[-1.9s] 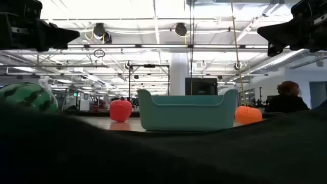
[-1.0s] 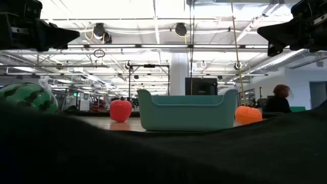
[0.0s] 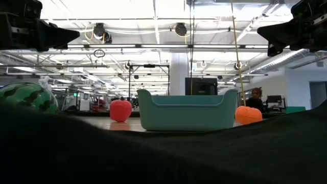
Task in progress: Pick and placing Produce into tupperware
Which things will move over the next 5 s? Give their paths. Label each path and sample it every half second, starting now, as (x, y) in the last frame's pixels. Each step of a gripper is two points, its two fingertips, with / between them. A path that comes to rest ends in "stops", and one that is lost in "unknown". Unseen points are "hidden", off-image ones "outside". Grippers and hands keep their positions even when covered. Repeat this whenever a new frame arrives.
robot's left gripper: (79, 35)/(78, 35) (79, 35)/(78, 35) (79, 35)/(78, 35) (79, 34)/(78, 34) (79, 27)/(78, 26) (79, 18)/(78, 18) (83, 23)/(82, 22) (91, 28)/(91, 27) (98, 21)/(98, 21) (97, 24)/(97, 24) (101, 22)/(101, 22)

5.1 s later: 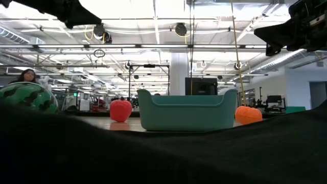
robot's left gripper: (103, 23)/(103, 23) (113, 32)/(113, 29) (122, 59)/(123, 55) (127, 77)/(118, 75) (130, 88)/(119, 88) (131, 99)/(119, 101) (128, 102)/(118, 103) (129, 102)/(118, 102) (129, 102)/(119, 101) (127, 114)/(117, 115) (128, 113)/(120, 114)

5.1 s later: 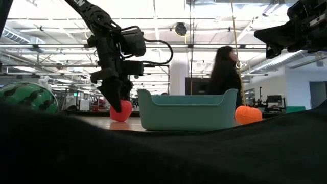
red toy apple: (121, 110) (121, 110) (126, 97) (138, 73) (146, 58) (154, 42) (163, 26) (177, 15) (188, 45) (175, 68) (165, 85)
robot's left gripper: (128, 113)/(120, 114) (128, 113)/(120, 115) (133, 97)/(126, 97) (144, 76)/(138, 73) (146, 73)/(139, 70) (154, 63)/(148, 60) (171, 26)/(166, 16) (187, 18)/(181, 5) (196, 53)/(190, 44) (182, 79)/(176, 74) (172, 89)/(163, 86)

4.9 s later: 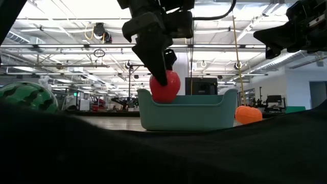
red toy apple: (165, 86) (167, 82) (177, 79) (175, 85) (169, 100) (168, 103) (169, 103) (168, 104) (168, 108) stops
teal plastic container: (187, 111) (187, 111) (187, 111) (187, 111) (187, 111) (180, 111) (180, 111) (180, 111) (175, 111) stops
robot's left gripper: (172, 90)/(164, 86) (176, 85)/(158, 86) (190, 79)/(169, 80) (188, 86)/(164, 90) (183, 100)/(155, 106) (183, 102)/(155, 109) (184, 101)/(156, 108) (183, 103)/(155, 110) (183, 107)/(154, 114) (187, 102)/(157, 109) (178, 77)/(151, 80)

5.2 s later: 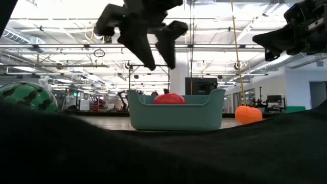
robot's left gripper: (170, 69)/(152, 70) (152, 63)/(151, 63) (137, 18)/(137, 18) (115, 25)/(115, 25) (106, 48)/(106, 48) (106, 48)/(105, 48) (105, 49)/(105, 49) (105, 48)/(105, 48) (105, 49)/(105, 48) stops
robot's right gripper: (253, 42)/(253, 42) (252, 40)/(252, 40) (253, 40)/(253, 40) (252, 41)/(252, 42) (252, 42)/(252, 42) (251, 50)/(251, 51) (241, 42)/(239, 44) (218, 19)/(218, 21) (218, 35)/(218, 36) (231, 47)/(230, 49) (235, 51)/(233, 52)

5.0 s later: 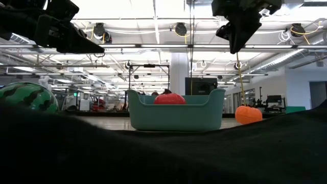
robot's left gripper: (105, 51)/(104, 51) (105, 51)/(104, 51) (104, 54)/(103, 54) (102, 56)/(102, 56) (102, 56)/(102, 56) (101, 58)/(101, 58) stops
robot's right gripper: (235, 51)/(233, 52) (240, 49)/(237, 51) (239, 48)/(226, 54) (248, 69)/(230, 74) (246, 81)/(234, 87) (244, 92)/(232, 97) (250, 100)/(237, 105) (246, 103)/(233, 107) (252, 119)/(236, 121) (251, 120)/(238, 121) (253, 117)/(241, 118)

